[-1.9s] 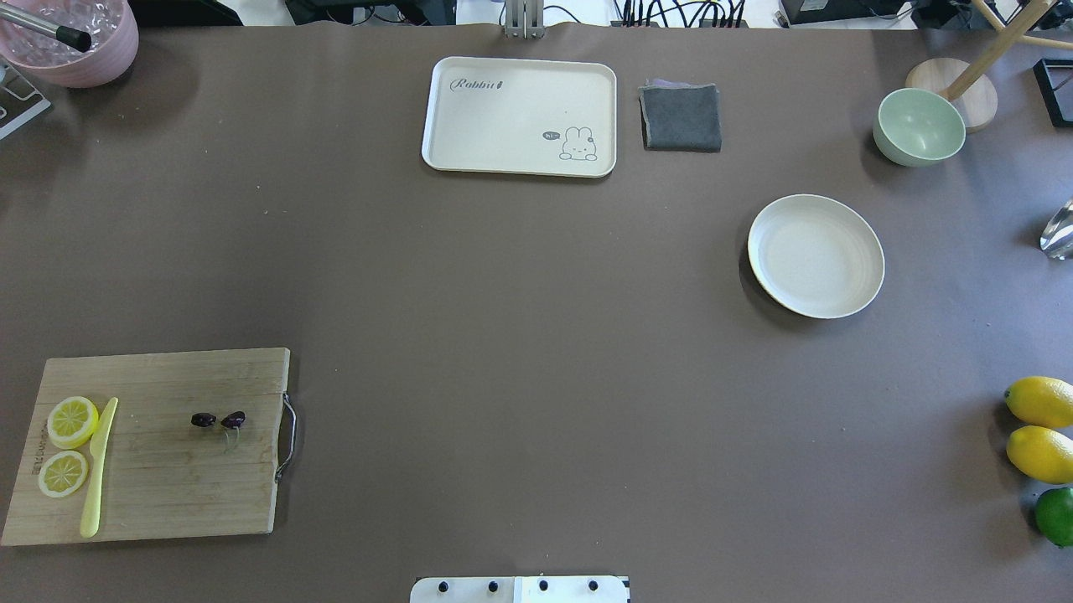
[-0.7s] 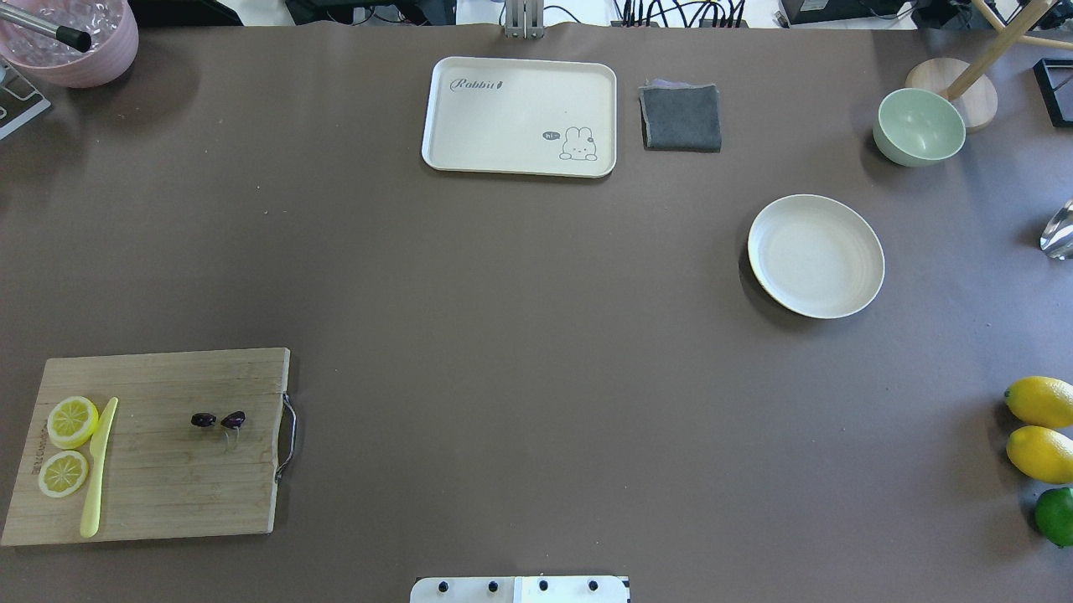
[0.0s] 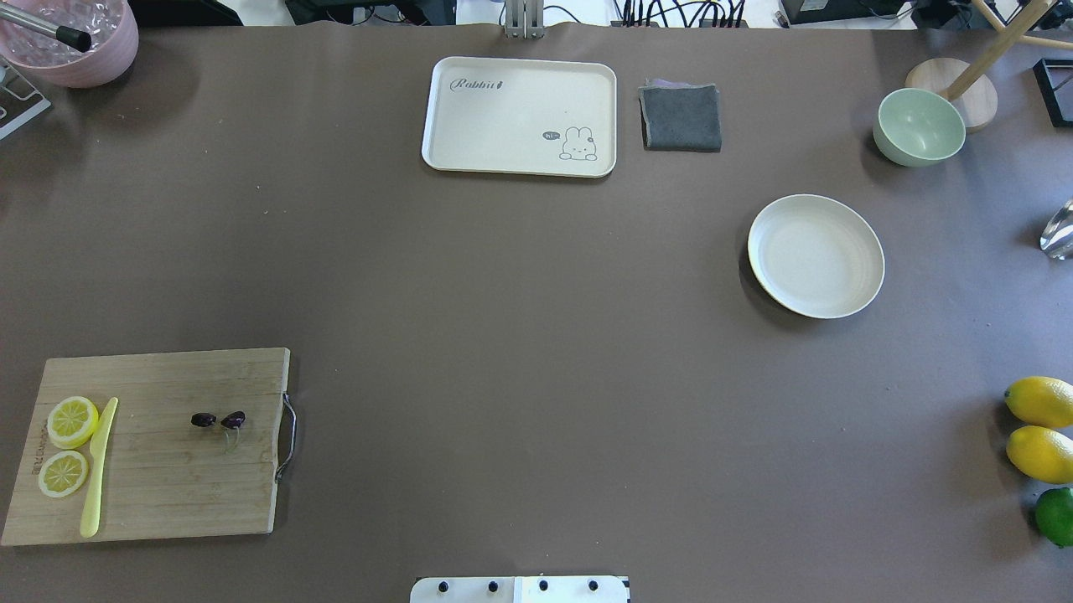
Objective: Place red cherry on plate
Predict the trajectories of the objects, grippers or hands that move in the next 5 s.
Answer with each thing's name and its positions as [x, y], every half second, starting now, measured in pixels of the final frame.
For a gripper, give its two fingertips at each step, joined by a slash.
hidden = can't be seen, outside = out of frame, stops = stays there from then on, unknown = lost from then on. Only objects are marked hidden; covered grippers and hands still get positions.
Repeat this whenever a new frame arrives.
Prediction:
round cream plate: [816, 256] [816, 256] [816, 256] [816, 256] [816, 256] [810, 260] [783, 259] [683, 219] [540, 251] [520, 267] [501, 283]
robot's right gripper: outside outside [985, 219]/[1045, 217] [885, 236]/[939, 238] [858, 261]/[901, 266] [856, 271]/[870, 273] [842, 261]/[846, 262] [751, 227]/[754, 228] [604, 265]/[607, 267] [553, 314]/[556, 316] [535, 290]/[561, 300]

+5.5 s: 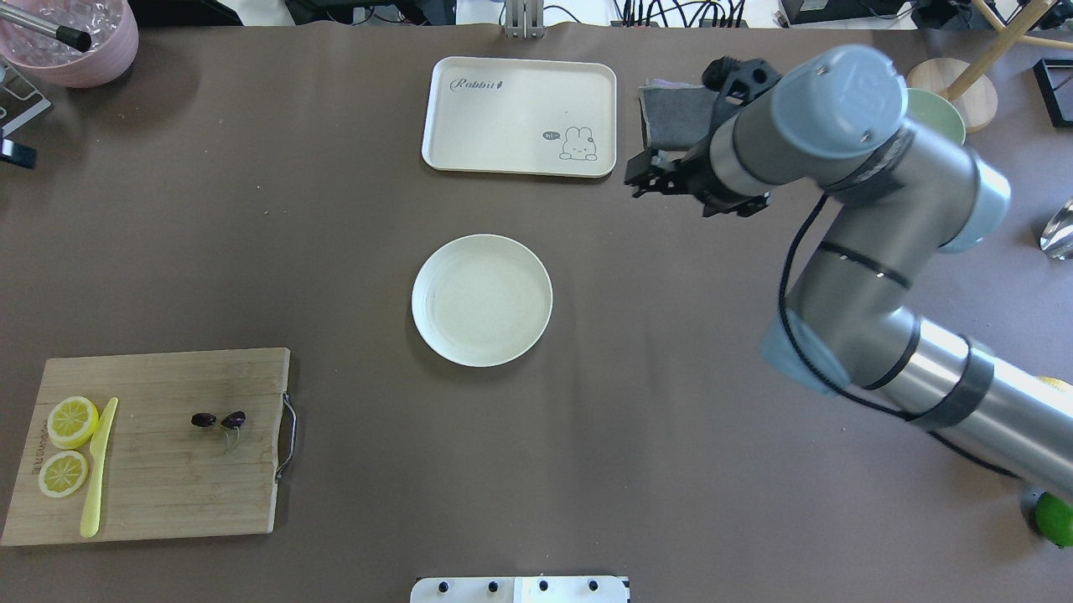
pair of dark red cherries: [218, 422] [218, 422] [218, 422] [219, 421] [221, 420] [224, 420] [228, 419] [237, 416] [354, 333] [446, 277] [464, 273]
robot's left gripper: outside [97, 262]/[157, 258] [140, 361]/[202, 367] [164, 410]/[211, 418] [169, 419]/[207, 427] [180, 423]/[208, 429] [189, 426]/[209, 430] [211, 411]/[225, 414] [314, 338]/[328, 340] [430, 272]/[444, 272] [446, 260]/[483, 258]
robot's right gripper: [630, 193]/[694, 212] [836, 130]/[903, 141] [973, 131]/[1039, 133] [992, 140]/[1058, 142] [997, 141]/[1062, 143] [997, 142]/[1063, 144] [995, 141]/[1061, 143] [997, 142]/[1062, 144] [1033, 149]/outside outside outside

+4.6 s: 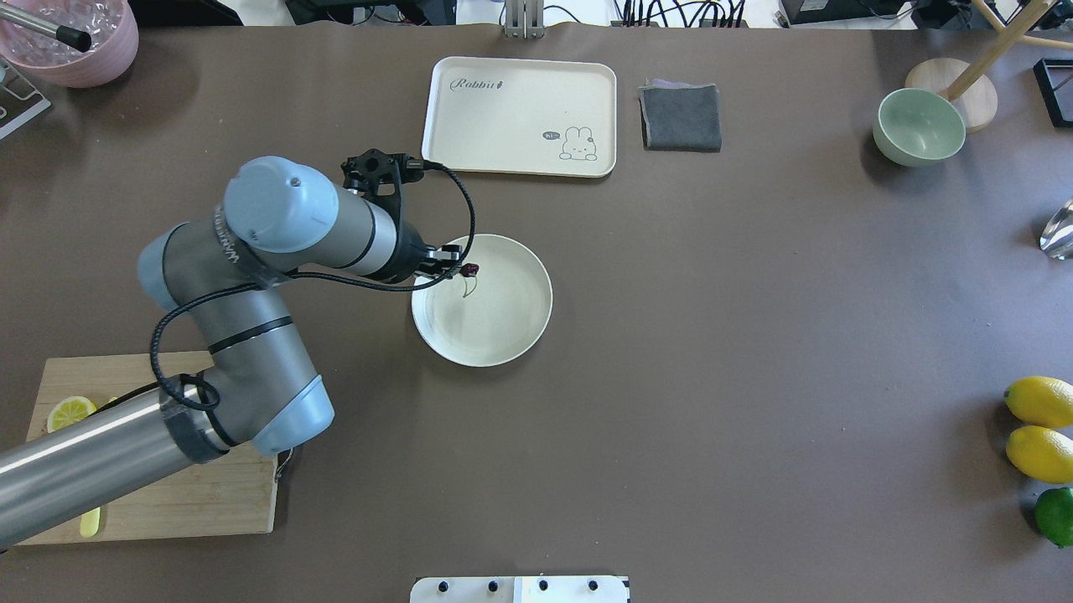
pair of dark red cherries: [456, 271] [465, 274] [474, 276] [483, 278] stops
robot's left gripper: [437, 269]/[451, 269] [443, 260]/[486, 257] [335, 225]/[402, 222] [62, 126]/[138, 142] outside outside outside outside outside outside outside

